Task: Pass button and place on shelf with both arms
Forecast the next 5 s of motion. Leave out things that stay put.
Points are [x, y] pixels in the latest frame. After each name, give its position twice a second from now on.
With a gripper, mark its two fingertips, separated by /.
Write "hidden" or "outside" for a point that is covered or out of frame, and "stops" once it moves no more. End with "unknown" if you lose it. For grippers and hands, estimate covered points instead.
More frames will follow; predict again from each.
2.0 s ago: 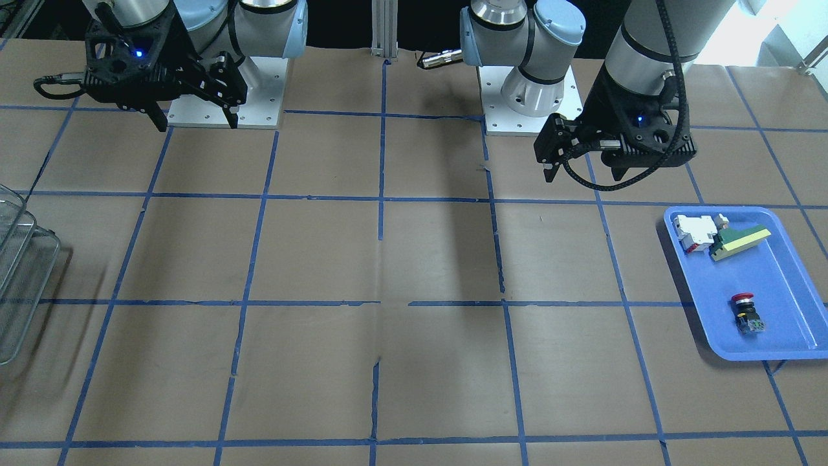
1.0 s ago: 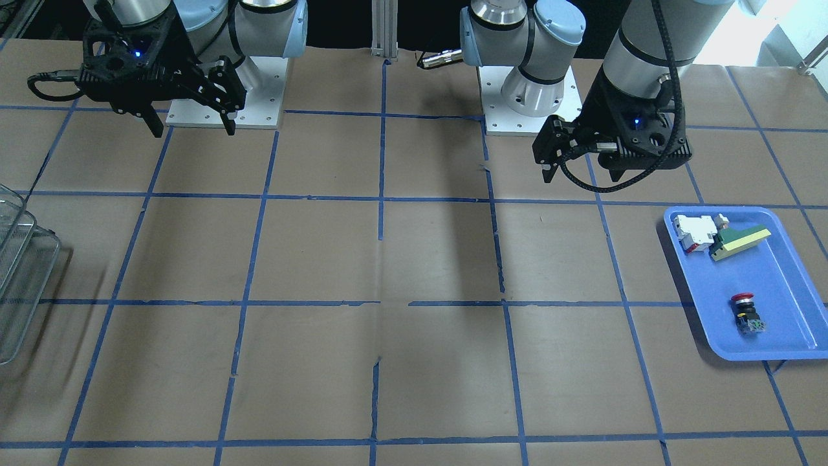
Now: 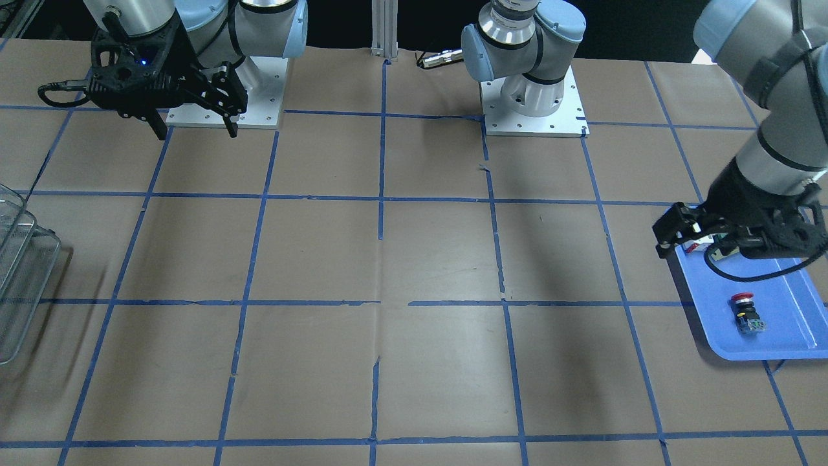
red-capped push button: [747, 313] [747, 313] [747, 313] [747, 313] [747, 313] [747, 313] [743, 311] [719, 297] [675, 280] [539, 246] [449, 217]
robot's left gripper: [716, 249]/[659, 252] [780, 279]/[730, 282] [786, 287]/[741, 288] [761, 295]/[718, 293] [765, 301]/[724, 299] [763, 302]/[725, 300] [754, 304]/[735, 303] [756, 298]/[736, 297] [689, 275]/[667, 268] [546, 254]/[527, 239] [451, 218]/[437, 199]
robot's right gripper: [232, 135]/[167, 136] [232, 134]/[168, 136] [236, 135]/[174, 136] [237, 134]/[175, 135] [236, 133]/[175, 135] [234, 137]/[173, 137] [227, 139]/[166, 137] [226, 147]/[172, 131] [263, 162]/[233, 134] [280, 170]/[267, 136] [268, 191]/[270, 149]

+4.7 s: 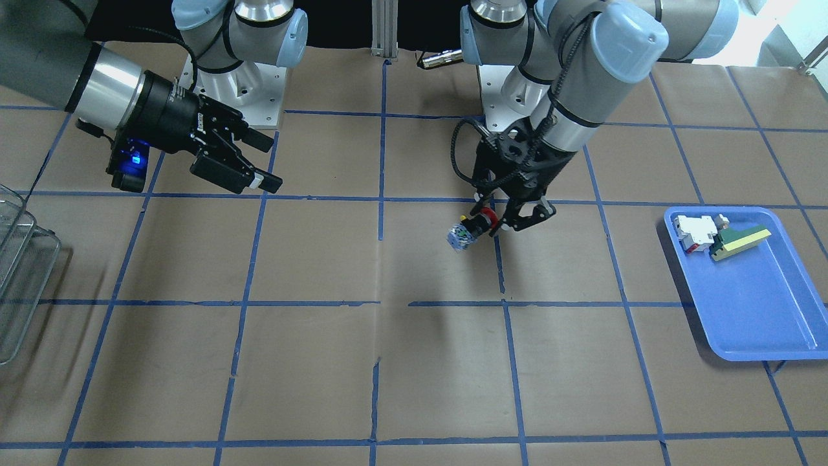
red-capped push button: [472, 229] [426, 206] [379, 183] [360, 172] [353, 167] [352, 165] [351, 163] [350, 160] stops
robot's left gripper: [492, 233]/[475, 216] [426, 207]/[414, 187] [394, 193]/[388, 173] [379, 185]/[375, 166] [373, 181]/[370, 162] [372, 180]/[369, 161] [372, 179]/[369, 160] [369, 176]/[366, 157] [369, 175]/[365, 156] [369, 175]/[365, 155] [373, 181]/[364, 143]
robot's right gripper: [278, 184]/[271, 146] [273, 190]/[279, 145] [293, 202]/[302, 157] [306, 203]/[312, 157] [319, 193]/[322, 146] [327, 186]/[329, 141] [338, 176]/[338, 131] [342, 174]/[340, 130] [347, 166]/[345, 134] [348, 162]/[347, 140] [346, 162]/[346, 141]

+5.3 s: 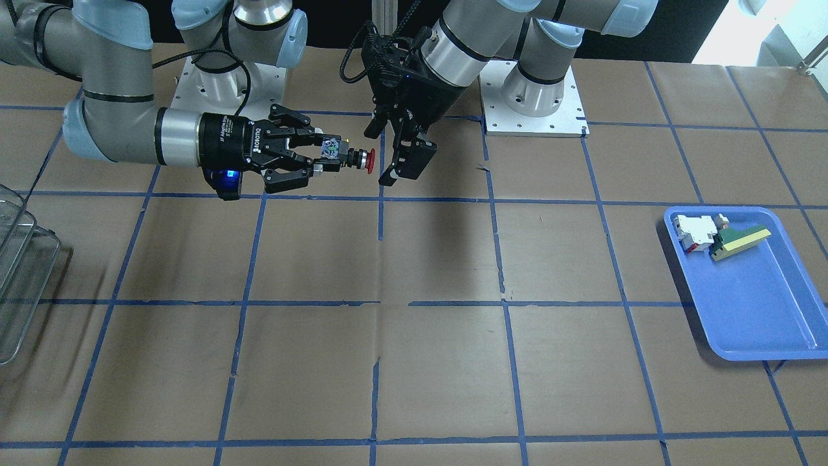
red-capped push button: [348, 155] [227, 169] hidden hidden hidden hidden hidden hidden hidden hidden hidden
robot's left gripper: [385, 184]/[371, 140] [471, 211]/[437, 168] [570, 227]/[517, 196] [623, 220]/[562, 209] [624, 201]/[564, 197] [622, 193]/[562, 190] [621, 191]/[561, 188] [619, 194]/[561, 194] stops
robot's right gripper: [337, 165]/[338, 144] [224, 181]/[226, 160] [78, 188]/[71, 172] outside outside outside outside outside outside outside outside

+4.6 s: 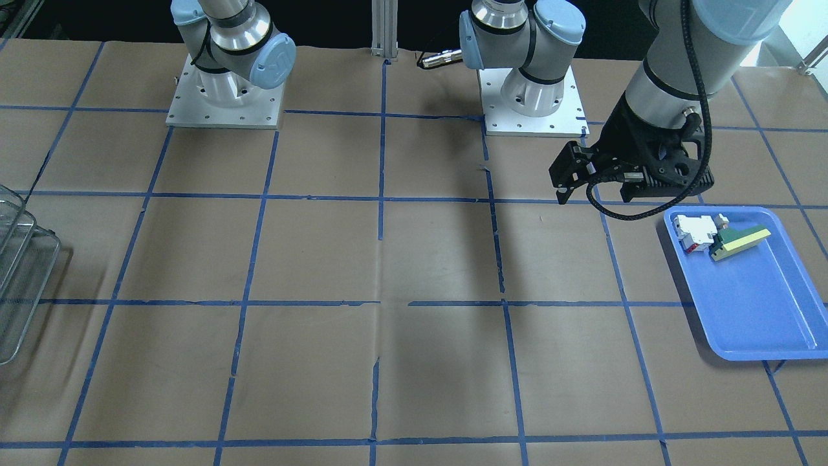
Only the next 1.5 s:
robot's right gripper: outside [25, 205]/outside [206, 185]/[141, 170] [241, 158]/[179, 146]

